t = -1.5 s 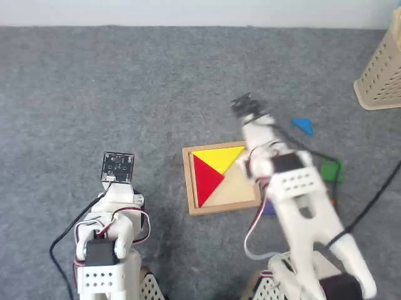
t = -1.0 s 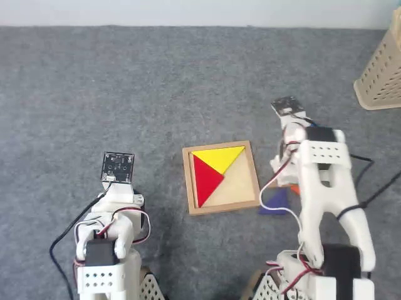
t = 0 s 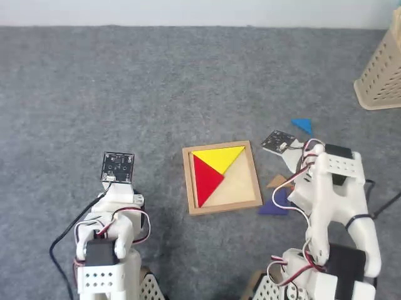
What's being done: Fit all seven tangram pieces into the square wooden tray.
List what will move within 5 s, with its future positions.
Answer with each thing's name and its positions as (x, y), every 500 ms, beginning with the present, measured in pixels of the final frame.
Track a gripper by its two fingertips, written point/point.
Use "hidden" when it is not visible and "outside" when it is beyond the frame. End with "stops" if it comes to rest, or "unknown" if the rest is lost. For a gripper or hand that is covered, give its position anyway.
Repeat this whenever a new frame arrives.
orange parallelogram piece: (311, 196) (307, 198) (304, 200) hidden (303, 200) (303, 200) (303, 200) hidden hidden (303, 200) (303, 200)
right gripper: (305, 201)/(310, 197) (302, 195)/(307, 191) (299, 189)/(304, 186) (258, 170)/(264, 166) (225, 181)/(230, 177) (211, 181)/(216, 176) (212, 174)/(217, 170) (221, 172)/(226, 168) (218, 172)/(224, 168) (212, 185)/(217, 181) (211, 183)/(216, 179)

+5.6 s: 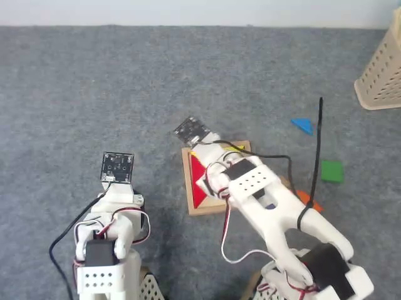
small tan triangle piece: (279, 182) (279, 182) hidden hidden (278, 177) hidden hidden hidden hidden (286, 169) (286, 169)
purple triangle piece: (273, 207) (273, 207) (273, 207) (274, 206) (273, 201) (273, 200) (273, 200) (273, 198) (273, 198) stops
right gripper: (214, 180)/(219, 176) (220, 177)/(225, 172) (259, 182)/(265, 179) (281, 197)/(287, 193) (281, 188)/(287, 184) (272, 179)/(278, 175) (270, 182)/(275, 179) (282, 177)/(288, 173) (289, 187)/(298, 181) (295, 202)/(307, 192) (296, 198)/(308, 189)

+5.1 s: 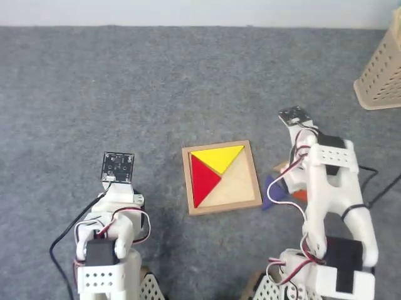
orange parallelogram piece: (302, 193) (278, 167) (271, 165) hidden hidden hidden hidden hidden hidden hidden (218, 197)
right gripper: (296, 196)/(308, 187) (271, 171)/(284, 164) (264, 169)/(277, 161) (266, 167)/(279, 160) (249, 175)/(260, 166) (232, 183)/(240, 173) (218, 190)/(224, 178) (215, 190)/(221, 178) (215, 194)/(220, 181) (217, 199)/(220, 186) (217, 204)/(219, 190)

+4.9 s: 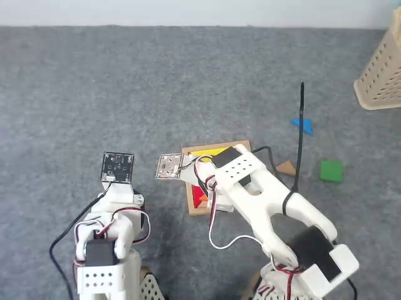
orange parallelogram piece: (219, 196) (216, 199) (214, 201) (211, 204) (212, 203) stops
right gripper: (218, 204)/(219, 190) (215, 205)/(217, 192) (212, 207)/(215, 194) (209, 209)/(213, 196) (217, 198)/(222, 187) (225, 187)/(232, 179) (232, 176)/(241, 170) stops

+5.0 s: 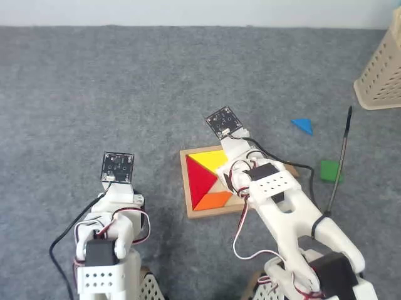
small tan triangle piece: (286, 169) (286, 169) hidden (286, 169) hidden hidden hidden (280, 163) (238, 173) (212, 181) hidden
right gripper: (232, 176)/(241, 170) (232, 176)/(241, 170) (254, 161)/(264, 157) (274, 156)/(284, 152) (281, 172)/(292, 161) (285, 177)/(295, 163) (285, 172)/(294, 162) (275, 167)/(286, 160) (232, 175)/(244, 171) (207, 181)/(219, 179) (217, 178)/(229, 176)

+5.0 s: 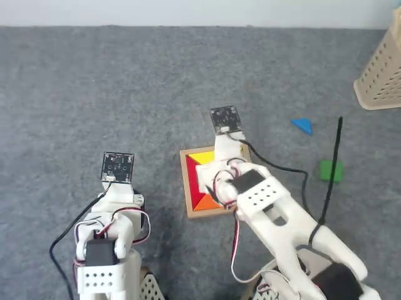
right gripper: (217, 178)/(229, 176) (208, 186)/(221, 181) (210, 181)/(223, 177) (212, 177)/(225, 172) (210, 181)/(222, 175) (210, 185)/(222, 178) (216, 186)/(226, 179) (218, 187)/(227, 181) (217, 188)/(226, 182) stops

